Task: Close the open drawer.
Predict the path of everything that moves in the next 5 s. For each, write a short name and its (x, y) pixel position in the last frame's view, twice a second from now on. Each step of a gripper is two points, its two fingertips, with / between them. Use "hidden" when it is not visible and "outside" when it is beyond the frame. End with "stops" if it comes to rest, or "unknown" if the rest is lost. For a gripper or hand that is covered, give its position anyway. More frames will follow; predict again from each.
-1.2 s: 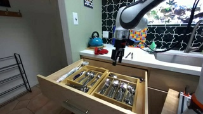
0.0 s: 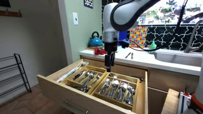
wooden cutlery drawer: (95, 89) (95, 89) (95, 89) (95, 89) (95, 89) (95, 89) (95, 89) (95, 89) (95, 89) (95, 89) (99, 86)
gripper: (112, 66)/(109, 71) (96, 78)/(96, 84) (80, 88)/(80, 88) (76, 91)/(76, 92) (78, 92)/(78, 92) (75, 91)/(75, 91) (74, 91)/(74, 91) (72, 95)/(72, 95) (75, 98)/(76, 98) (76, 96)/(76, 96) (81, 91)/(81, 91)

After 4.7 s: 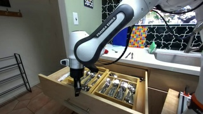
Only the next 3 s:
wooden cutlery drawer: (96, 88) (101, 85) (106, 80) (110, 75) (112, 72) (113, 71) (113, 71)
gripper: (77, 95)/(77, 95) (88, 86)/(88, 86) (104, 76)/(104, 77) (114, 70)/(114, 70) (116, 67)/(116, 67) (115, 61)/(115, 64) (119, 49)/(118, 54)

